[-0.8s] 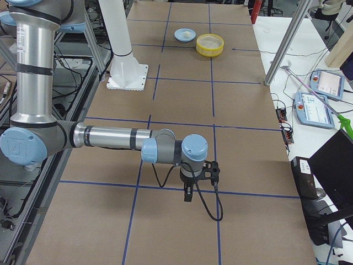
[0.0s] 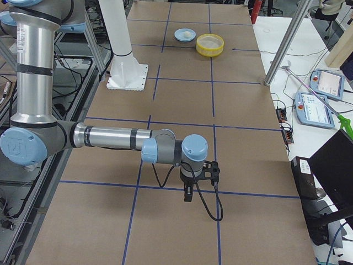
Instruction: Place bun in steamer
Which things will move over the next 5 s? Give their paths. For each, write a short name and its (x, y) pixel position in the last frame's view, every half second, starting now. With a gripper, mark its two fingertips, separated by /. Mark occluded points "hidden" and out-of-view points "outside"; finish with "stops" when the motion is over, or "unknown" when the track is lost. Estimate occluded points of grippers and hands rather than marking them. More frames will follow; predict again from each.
white bun: (188, 35) (188, 35) (188, 35) (188, 35) (188, 35) (188, 35) (190, 33) (192, 32) (194, 30) (203, 35) (209, 39)
right gripper: outside outside (190, 22)/(194, 18) (189, 28)/(193, 23) (187, 33)/(191, 28) (185, 38)/(188, 33) (188, 36)/(190, 31) (190, 34)/(192, 30) (192, 33)/(195, 28) (202, 38)/(203, 33) (208, 42)/(209, 38)

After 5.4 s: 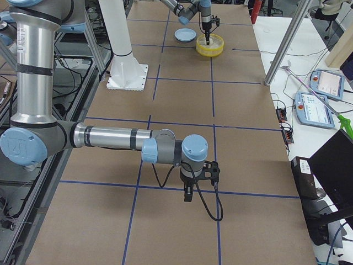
right gripper: (208, 44)/(209, 40) (207, 45)/(208, 40) (206, 46)/(208, 40) (209, 41)/(210, 36) (212, 21)/(212, 17) outside outside outside outside outside outside

